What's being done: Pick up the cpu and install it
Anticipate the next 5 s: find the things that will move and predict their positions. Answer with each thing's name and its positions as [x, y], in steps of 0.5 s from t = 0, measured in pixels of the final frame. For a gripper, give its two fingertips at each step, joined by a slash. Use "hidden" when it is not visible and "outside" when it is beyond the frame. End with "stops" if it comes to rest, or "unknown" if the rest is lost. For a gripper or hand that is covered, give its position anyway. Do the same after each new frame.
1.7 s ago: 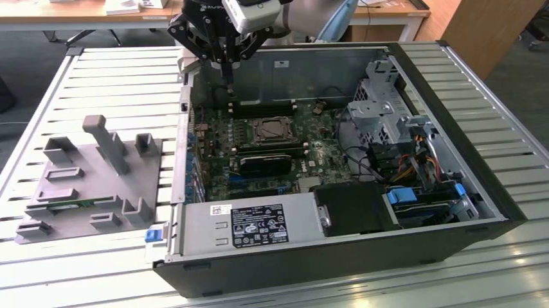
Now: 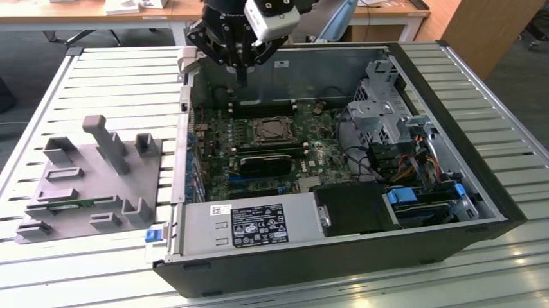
gripper: [244, 98]/[244, 98] [251, 98]/[251, 98] [256, 101]/[256, 101] [261, 104]/[261, 104] [270, 105]/[270, 105] [275, 107]/[274, 107] [275, 106]/[275, 106] [275, 106]/[275, 106] [275, 110]/[275, 110] [275, 113]/[275, 113] [275, 116]/[274, 116]

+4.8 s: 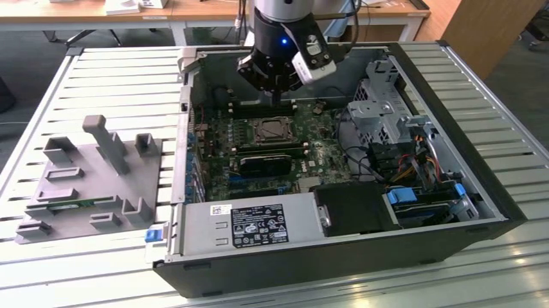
gripper: [275, 114]/[274, 114] [274, 118]/[274, 118] [274, 120]/[274, 120] [274, 124]/[274, 124] [274, 127]/[274, 127] [274, 130]/[274, 130] [274, 133]/[273, 133] [273, 135]/[273, 135] [273, 138]/[272, 138] [268, 141]/[268, 141] [265, 143]/[265, 143]

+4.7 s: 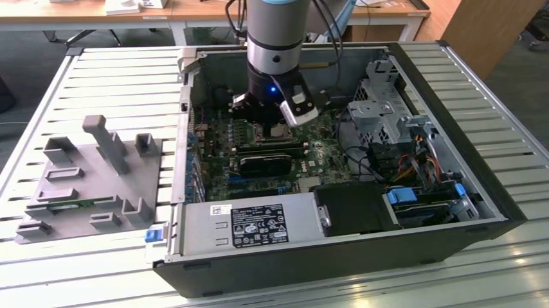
gripper: [266, 142]/[266, 142] [265, 144]/[265, 144] [265, 144]/[265, 144] [263, 144]/[263, 144] [261, 146]/[260, 146] [260, 148]/[260, 148] [258, 149]/[258, 149] stops

